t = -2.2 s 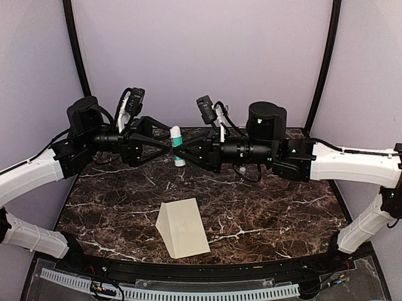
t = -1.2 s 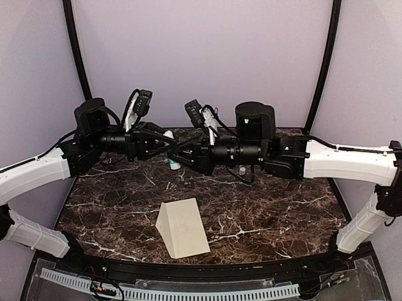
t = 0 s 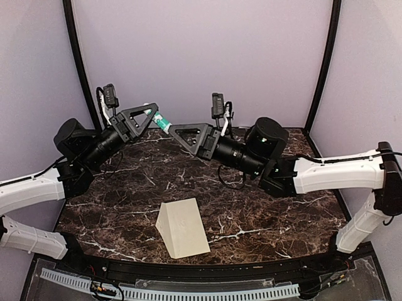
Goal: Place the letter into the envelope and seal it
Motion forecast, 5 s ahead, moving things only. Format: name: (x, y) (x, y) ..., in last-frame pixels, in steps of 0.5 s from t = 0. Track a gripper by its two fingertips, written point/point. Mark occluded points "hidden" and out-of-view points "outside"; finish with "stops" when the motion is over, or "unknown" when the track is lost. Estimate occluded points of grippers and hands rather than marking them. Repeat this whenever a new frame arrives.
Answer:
green and white glue stick: (159, 119) (158, 118) (158, 118) (160, 119) (161, 120) (179, 125) (202, 132) (223, 141) (227, 157) (227, 169) (222, 180)
robot's left gripper: (156, 108)/(156, 106) (155, 108)/(155, 106) (155, 108)/(154, 106) (157, 110)/(156, 108) (158, 111)/(157, 109) (158, 111)/(157, 109) (154, 133)/(157, 128) (149, 209)/(158, 204) (151, 228)/(160, 222) (157, 231)/(163, 227) (166, 221)/(166, 221)
robot's right gripper: (170, 129)/(175, 132) (160, 125)/(164, 131) (154, 118)/(156, 123) (158, 116)/(159, 119) (156, 119)/(158, 124) (157, 119)/(157, 122) (181, 119)/(183, 121) (222, 147)/(225, 147) (226, 167)/(229, 167) (224, 171)/(227, 171) (219, 176)/(223, 175)

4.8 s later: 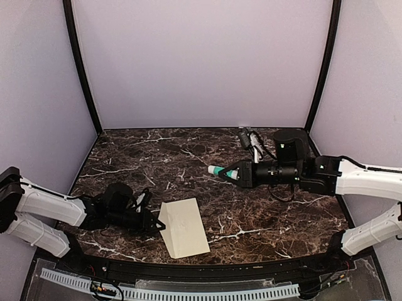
green and white glue stick: (224, 172) (217, 196) (208, 209) (204, 214) (205, 216) (205, 215) (205, 215) (204, 217) (200, 221) (199, 223) (202, 217)
cream envelope: (183, 228) (191, 224) (192, 225) (193, 227) (193, 228) (194, 227) (195, 226) (195, 229) (194, 230) (195, 228) (195, 225)
robot's left gripper: (162, 227)/(164, 226) (174, 215)/(174, 215) (177, 215)/(177, 215) (178, 216)/(178, 216) stops
robot's right gripper: (220, 174)/(223, 173) (213, 197)/(216, 195) (205, 212)/(209, 210) (199, 220)/(203, 218) (202, 221)/(206, 219) (202, 220)/(206, 218) (202, 220)/(206, 218) (202, 224)/(206, 222) (198, 229)/(202, 227) (197, 230)/(201, 228) (200, 223)/(205, 221)

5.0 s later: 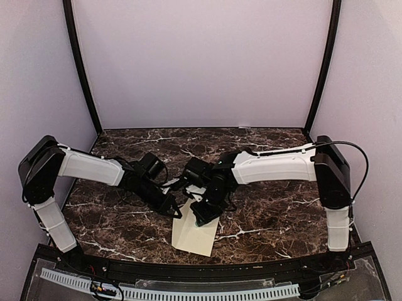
green and white glue stick: (202, 218) (203, 211) (203, 208) (203, 202) (202, 202) (201, 207) (200, 215) (201, 205) (200, 180) (198, 168) (197, 170)
robot's left gripper: (180, 217)/(180, 217) (181, 216)/(181, 216) (180, 216)/(181, 216) (179, 214)/(179, 214) (179, 214)/(179, 214) (178, 214)/(178, 214) (178, 215)/(178, 215) (171, 205)/(179, 206) (160, 159)/(166, 158) (182, 170)/(184, 167) (192, 169)/(192, 167)
robot's right gripper: (200, 223)/(205, 221) (201, 217)/(206, 215) (202, 215)/(206, 212) (200, 207)/(205, 205) (199, 207)/(203, 205) (199, 215)/(203, 213) (198, 223)/(202, 220) (196, 209)/(200, 207) (196, 179)/(198, 178) (194, 171)/(195, 170) (194, 174)/(195, 172)

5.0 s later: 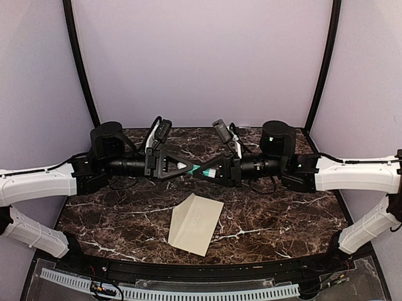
robot's left gripper: (192, 169)/(192, 167) (195, 169)/(195, 168) (189, 160)/(189, 159) (187, 162)/(187, 160) (187, 162)/(187, 160) (188, 165)/(187, 164) (187, 172)/(186, 174) (186, 179)/(186, 183) (187, 168)/(187, 167) (189, 171)/(188, 169) (189, 172)/(188, 170)
robot's right gripper: (194, 174)/(194, 172) (195, 176)/(196, 173) (206, 169)/(206, 163) (208, 167)/(208, 163) (205, 169)/(205, 166) (203, 169)/(203, 168) (203, 172)/(203, 174) (202, 177)/(203, 182) (212, 166)/(213, 168) (207, 174)/(209, 170) (206, 171)/(206, 170)

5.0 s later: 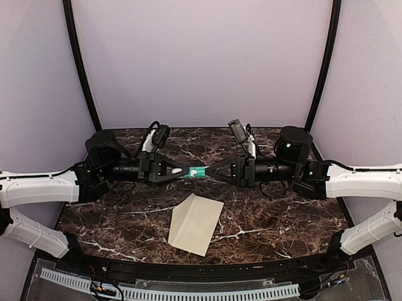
green and white glue stick: (192, 172) (187, 175) (180, 178) (179, 179) (182, 184) (184, 185) (199, 184) (209, 193) (208, 202) (206, 204) (205, 206)
robot's left gripper: (189, 172)/(188, 170) (185, 174)/(184, 175) (178, 178)/(179, 182) (177, 178)/(177, 182) (179, 182)/(179, 185) (180, 184)/(180, 187) (167, 170)/(174, 178) (163, 206)/(174, 207) (170, 213)/(177, 214) (179, 213)/(180, 213) (179, 213)/(179, 213)
robot's right gripper: (206, 172)/(206, 170) (202, 172)/(203, 173) (197, 176)/(198, 180) (191, 180)/(194, 186) (186, 183)/(188, 187) (184, 186)/(185, 188) (195, 182)/(198, 183) (207, 195)/(211, 194) (204, 205)/(209, 203) (203, 208)/(207, 206) (202, 211)/(206, 209)

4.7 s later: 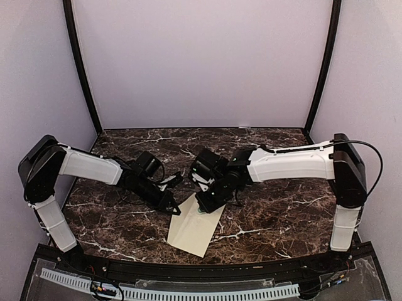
green and white glue stick: (205, 205) (204, 208) (205, 211) (204, 213) (202, 216) (201, 219) (202, 213) (203, 208) (203, 207) (201, 217) (200, 224)
robot's right gripper: (202, 209)/(206, 206) (202, 212)/(206, 209) (203, 217)/(207, 214) (199, 223)/(203, 219) (197, 228)/(200, 224) (199, 224)/(203, 221) (203, 216)/(207, 213) (204, 210)/(208, 207) (203, 214)/(206, 211) (199, 225)/(203, 222) (199, 232)/(202, 229)

